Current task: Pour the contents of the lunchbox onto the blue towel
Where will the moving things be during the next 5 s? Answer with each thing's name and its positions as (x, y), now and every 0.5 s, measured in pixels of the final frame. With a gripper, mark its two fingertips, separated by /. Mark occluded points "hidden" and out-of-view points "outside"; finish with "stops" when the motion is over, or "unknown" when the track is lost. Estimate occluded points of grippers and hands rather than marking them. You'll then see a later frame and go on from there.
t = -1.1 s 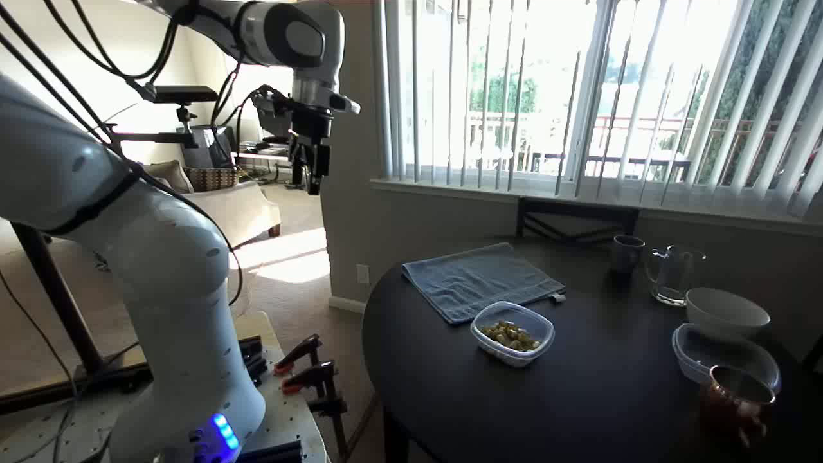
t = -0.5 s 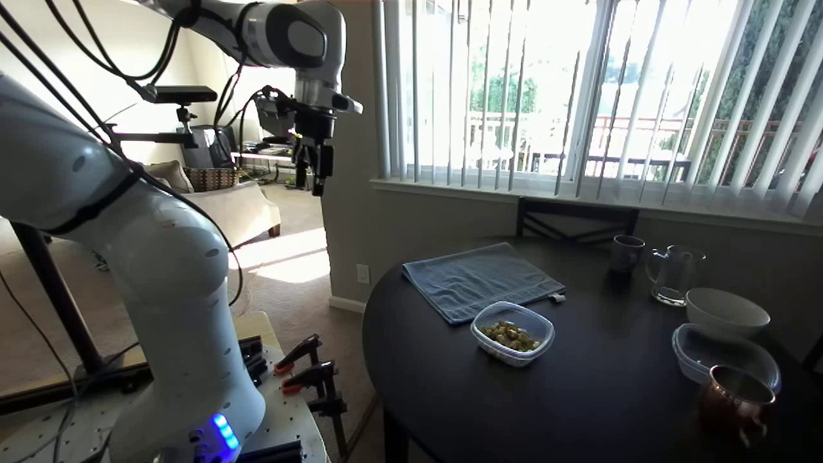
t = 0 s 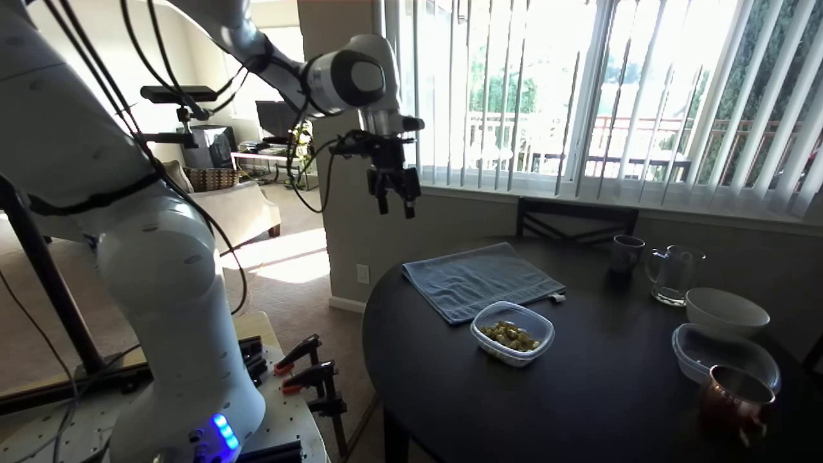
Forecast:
clear plastic lunchbox: (512, 333) (512, 333) (512, 333) (512, 333) (507, 329) (498, 322) (490, 315) (470, 289) (443, 250) (435, 238) (435, 237)
yellow-green food pieces: (511, 337) (511, 337) (511, 337) (511, 337) (505, 333) (496, 327) (486, 320) (466, 294) (439, 255) (432, 246) (432, 249)
gripper: (410, 218)/(386, 215) (445, 265)/(419, 260) (464, 286)/(439, 282) (494, 304)/(471, 294) (489, 321)/(469, 310) (482, 321)/(472, 316) (470, 309)/(468, 308) (454, 270)/(452, 270) (421, 239)/(420, 239) (427, 232)/(426, 231) (422, 230)/(420, 229)

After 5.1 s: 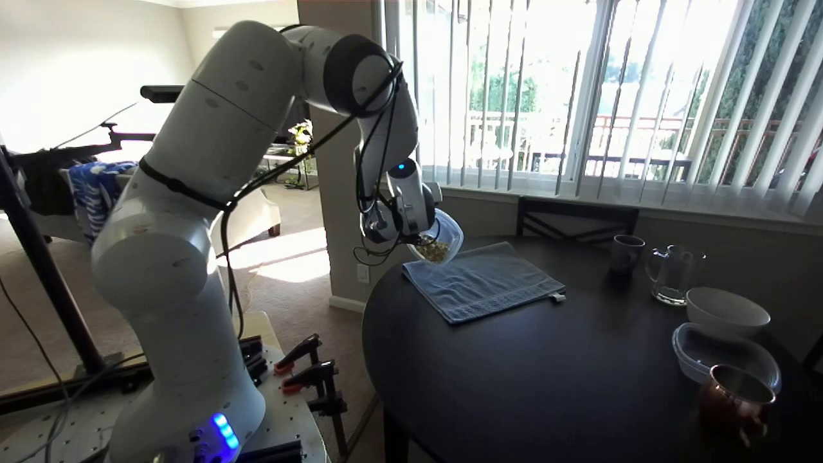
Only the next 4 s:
clear plastic lunchbox: (435, 237) (455, 237) (460, 231) (454, 232) hidden hidden hidden (446, 229) (478, 233)
yellow-green food pieces: (432, 250) (450, 250) (454, 245) (452, 258) hidden hidden hidden hidden (449, 275)
gripper: (417, 228)/(415, 227) (437, 226)/(436, 225) (442, 208)/(441, 207) (442, 215)/(441, 214) (433, 223)/(432, 222) (430, 214)/(429, 213) (432, 218)/(431, 217) (433, 210)/(432, 209) (464, 216)/(463, 215)

